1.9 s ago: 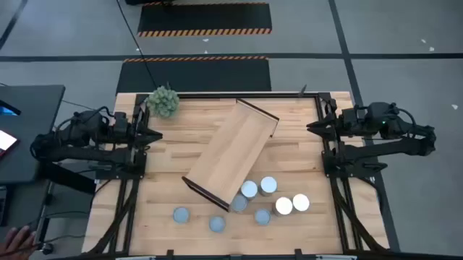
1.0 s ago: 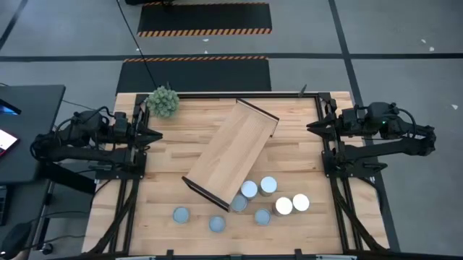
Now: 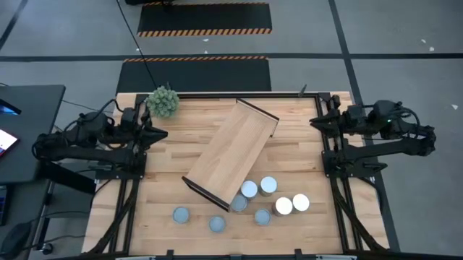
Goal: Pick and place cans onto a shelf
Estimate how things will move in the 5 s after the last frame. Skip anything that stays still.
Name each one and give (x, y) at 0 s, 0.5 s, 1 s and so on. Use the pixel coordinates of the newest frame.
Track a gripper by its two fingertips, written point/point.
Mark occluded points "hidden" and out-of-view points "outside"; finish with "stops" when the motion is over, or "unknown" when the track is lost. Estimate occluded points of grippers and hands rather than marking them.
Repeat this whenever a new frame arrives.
robot's left gripper: (169, 133)/(169, 134) (194, 139)/(194, 140) (199, 159)/(199, 160) (220, 162)/(220, 164) (203, 202)/(202, 209) (180, 214)/(181, 217) (168, 207)/(168, 209) (167, 205)/(170, 218) (166, 222)/(169, 236) (163, 222)/(168, 237) (170, 216)/(175, 231)
robot's right gripper: (309, 123)/(309, 119) (314, 101)/(315, 99) (309, 121)/(308, 119) (291, 136)/(291, 134) stops

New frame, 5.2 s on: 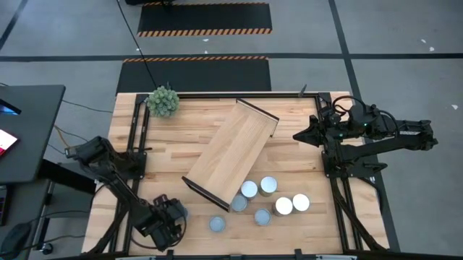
short can with blue-grey lid: (181, 215) (190, 211) (193, 211) (194, 211) (195, 212) (195, 212) (194, 212) (194, 212) (193, 211) (188, 210) (186, 197)
robot's left gripper: (176, 211)/(182, 225) (188, 207)/(194, 221) (188, 208)/(193, 219) (184, 214)/(188, 224) (178, 219)/(185, 237) (179, 211)/(185, 230) (193, 201)/(199, 221) (191, 204)/(198, 222) (192, 203)/(199, 220) (187, 206)/(191, 220) (176, 201)/(179, 215)

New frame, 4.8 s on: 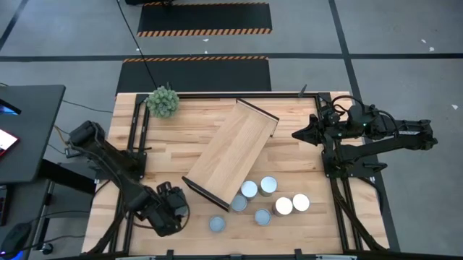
short can with blue-grey lid: (181, 208) (193, 180) (205, 153) (230, 134) (237, 111) (235, 118) (232, 141) (234, 152) stops
robot's left gripper: (179, 202)/(183, 217) (174, 207)/(175, 219) (201, 149)/(203, 161) (228, 128)/(231, 139) (237, 107)/(238, 119) (236, 115)/(235, 127) (233, 135)/(231, 148) (236, 145)/(233, 160) (237, 146)/(235, 164) (251, 149)/(250, 168) (262, 170)/(261, 190)
robot's right gripper: (291, 135)/(291, 135) (291, 135)/(291, 134) (291, 134)/(291, 133) (291, 135)/(291, 134) (291, 134)/(290, 133) (291, 133)/(291, 132) (291, 133)/(291, 132) (291, 134)/(291, 133) (291, 135)/(291, 134) (295, 134)/(294, 133) (303, 128)/(303, 127)

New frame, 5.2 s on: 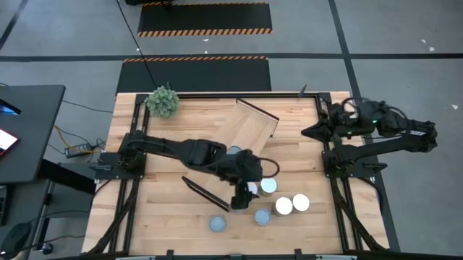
tall can with yellow-green label: (300, 204) (300, 204) (300, 204) hidden hidden hidden hidden hidden (286, 158) (264, 138) (256, 132)
robot's left gripper: (258, 176)/(257, 196) (225, 168)/(227, 181) (209, 153)/(211, 161) (196, 136)/(198, 144) (192, 131)/(194, 138) (192, 132)/(194, 140) (192, 132)/(194, 140) (193, 136)/(194, 143) (196, 134)/(198, 140) stops
robot's right gripper: (299, 134)/(299, 133) (288, 163)/(288, 162) (293, 187)/(291, 181) (301, 207)/(293, 189) (302, 213)/(294, 195) (304, 212)/(297, 194) (305, 209)/(298, 193) (309, 190)/(301, 177) (294, 164)/(286, 150) (273, 141)/(265, 127) (266, 138)/(258, 123)

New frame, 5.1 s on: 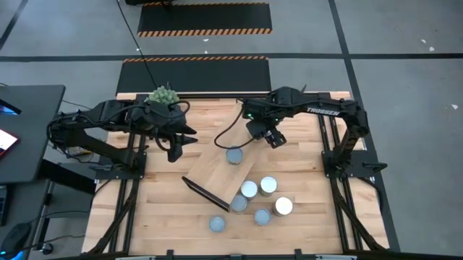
tall can with yellow-green label: (255, 131) (254, 127) (250, 123) (244, 117) (239, 112) stops
tall can with green label: (268, 186) (268, 186) (268, 186) (268, 186) (268, 186) (268, 186) (268, 186) (268, 186) (267, 186) (275, 171) (277, 143)
robot's right gripper: (265, 138)/(257, 123) (263, 137)/(254, 119) (258, 126)/(253, 107) (249, 114)/(248, 94) (256, 114)/(257, 94) (269, 144)/(271, 123) (266, 184)/(263, 163) (268, 197)/(262, 177) (271, 195)/(265, 177) (277, 184)/(272, 169) (281, 147)/(276, 132)

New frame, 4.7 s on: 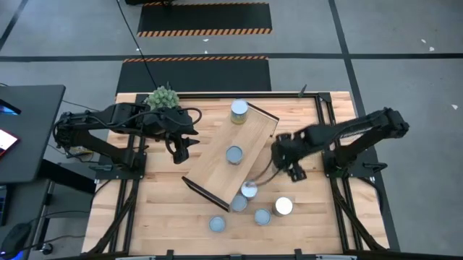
tall can with green label: (280, 161) (275, 131) (269, 127) (263, 122) stops
tall can with silver lid: (282, 207) (282, 207) (282, 207) (282, 207) (282, 207) (282, 207) (282, 207) (282, 207) (280, 204) (272, 174) (258, 145)
robot's right gripper: (284, 171)/(278, 156) (278, 138)/(273, 122) (267, 130)/(260, 116) (265, 126)/(257, 109) (268, 124)/(262, 104) (280, 158)/(273, 136) (285, 211)/(275, 190) (288, 215)/(277, 196) (285, 214)/(277, 199) (284, 180)/(277, 165) (260, 146)/(253, 130)

